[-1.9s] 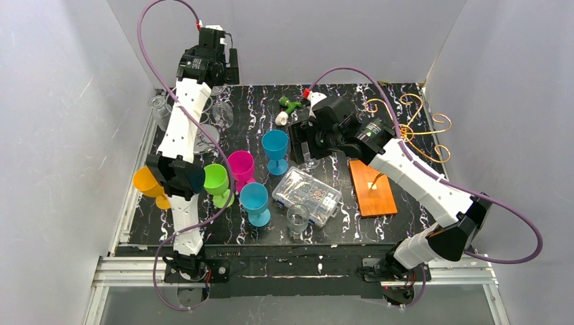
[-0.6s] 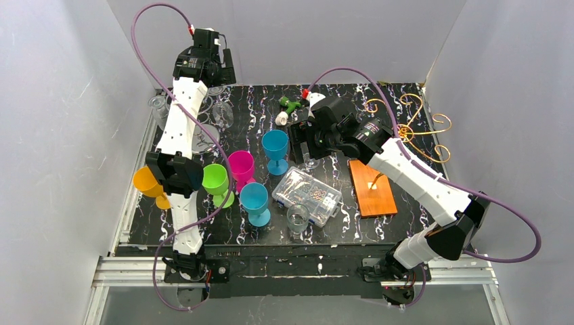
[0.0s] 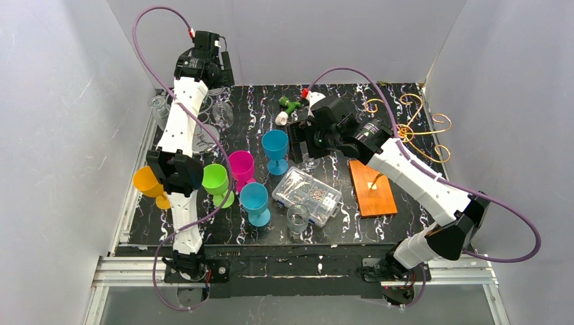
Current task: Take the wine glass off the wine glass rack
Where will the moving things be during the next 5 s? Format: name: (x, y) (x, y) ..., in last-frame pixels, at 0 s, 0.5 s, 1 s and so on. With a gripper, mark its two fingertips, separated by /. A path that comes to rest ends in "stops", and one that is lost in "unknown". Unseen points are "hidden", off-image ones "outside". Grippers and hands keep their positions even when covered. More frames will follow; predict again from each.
clear wine glass: (221, 110) (222, 109) (224, 108) (225, 108) (228, 106) (232, 105) (236, 104) (239, 105) (241, 107) (243, 108) (245, 110)
robot's left gripper: (202, 88)/(225, 84) (205, 88)/(225, 84) (206, 87)/(226, 83) (208, 86)/(228, 83) (211, 84)/(230, 80) (215, 83)/(234, 80) (214, 78)/(234, 75) (219, 84)/(239, 81) (220, 83)/(239, 78) (222, 82)/(242, 77) (225, 83)/(244, 77)
robot's right gripper: (290, 156)/(314, 147) (290, 156)/(314, 147) (290, 156)/(314, 147) (290, 155)/(314, 147) (288, 153)/(312, 146) (280, 138)/(304, 130) (258, 115)/(281, 103) (240, 111)/(257, 98) (232, 104)/(246, 93) (232, 98)/(245, 89) (232, 93)/(239, 89)

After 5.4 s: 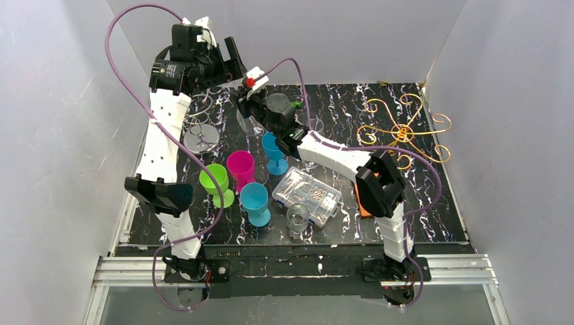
clear wine glass: (247, 111) (256, 109) (274, 81) (286, 82) (286, 80) (284, 79) (282, 82) (280, 83) stops
robot's left gripper: (222, 81)/(248, 72) (222, 62)/(248, 52) (213, 73)/(242, 78) (235, 107)/(259, 125) (243, 97)/(264, 111) (248, 92)/(267, 104) (256, 87)/(271, 96) (262, 87)/(272, 92) (256, 87)/(271, 93) (249, 90)/(264, 96) (258, 92)/(262, 94)
robot's right gripper: (233, 91)/(234, 90) (240, 87)/(241, 87) (270, 59)/(272, 59) (281, 61)/(282, 63) (284, 61)/(285, 63) (285, 55)/(286, 57) (283, 58)/(283, 59) (281, 62)/(281, 64) stops

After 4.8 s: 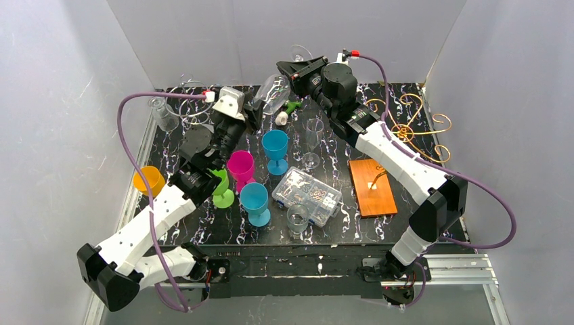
clear wine glass: (278, 86) (279, 85) (277, 86) (273, 86) (271, 88) (269, 90) (268, 92) (266, 93) (263, 94) (259, 94) (254, 93)
robot's left gripper: (253, 91)/(264, 95) (258, 92)/(262, 94) (256, 93)/(259, 93) (252, 93)/(255, 93) (252, 93)/(254, 93) (249, 93)/(252, 94) (248, 95)/(251, 95) (246, 97)/(248, 97) (243, 96)/(245, 96) (240, 97)/(242, 96) (236, 98)/(238, 97)
robot's right gripper: (279, 64)/(280, 66) (281, 64)/(281, 65) (280, 63)/(281, 65) (274, 66)/(278, 74) (272, 66)/(276, 77) (270, 68)/(276, 81) (269, 70)/(276, 82) (268, 74)/(276, 86) (268, 76)/(277, 88) (267, 78)/(276, 90) (265, 81)/(274, 93)

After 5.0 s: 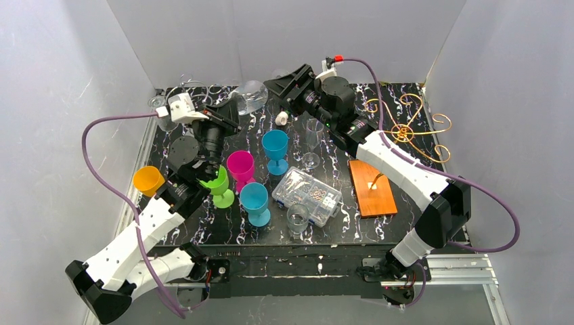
clear wine glass: (255, 93) (250, 94) (244, 99) (239, 107) (234, 104) (242, 108) (250, 120) (253, 126) stops
robot's left gripper: (232, 97)/(234, 97) (228, 98)/(230, 97) (222, 101)/(224, 100) (213, 112)/(215, 111) (217, 100)/(220, 99) (227, 100)/(229, 100) (236, 110)/(238, 109) (240, 115)/(242, 115) (241, 120)/(243, 119) stops
robot's right gripper: (264, 84)/(274, 95) (265, 86)/(275, 99) (267, 88)/(278, 101) (279, 89)/(290, 100) (287, 99)/(301, 107) (297, 112)/(312, 118) (306, 120)/(322, 123) (309, 120)/(324, 123) (308, 124)/(324, 127) stops

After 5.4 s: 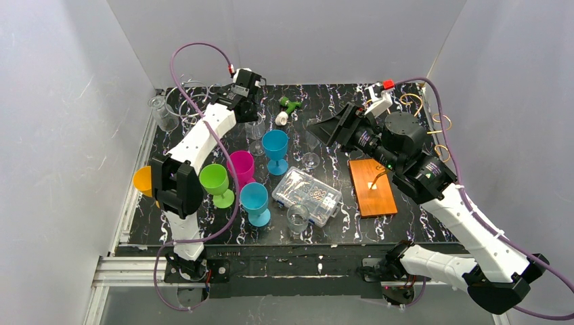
robot's left gripper: (241, 119)/(248, 118) (239, 115)/(253, 113) (232, 101)/(262, 98) (186, 93)/(222, 87) (134, 111)/(163, 94) (141, 108)/(164, 94) (144, 105)/(162, 93) (148, 108)/(164, 96) stops
robot's right gripper: (308, 126)/(323, 129) (308, 126)/(323, 129) (308, 126)/(326, 129) (304, 128)/(322, 130) (292, 139)/(312, 137) (290, 146)/(310, 142) (287, 148)/(307, 144) stops

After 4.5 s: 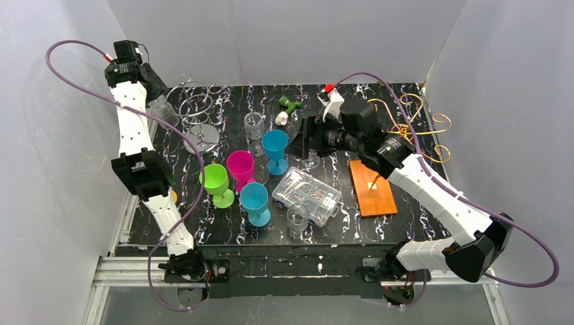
clear wine glass: (164, 115) (164, 114) (162, 112) (159, 111) (156, 111) (153, 112) (152, 116) (152, 120) (155, 124) (164, 129) (175, 131)
robot's left gripper: (150, 105)/(162, 96) (150, 105)/(162, 96) (148, 104)/(161, 94) (144, 103)/(157, 93) (141, 105)/(153, 95) (138, 106)/(150, 96) (138, 112)/(151, 102) (135, 114)/(149, 104) (140, 120)/(154, 110) (152, 122)/(166, 112) (163, 124)/(177, 114)
robot's right gripper: (285, 149)/(305, 145) (285, 149)/(304, 145) (284, 149)/(304, 145) (284, 150)/(303, 145) (282, 150)/(300, 146) (281, 150)/(299, 146) (280, 152)/(298, 148) (276, 153)/(294, 149) (263, 149)/(281, 145) (235, 142)/(253, 136) (213, 134)/(223, 135)

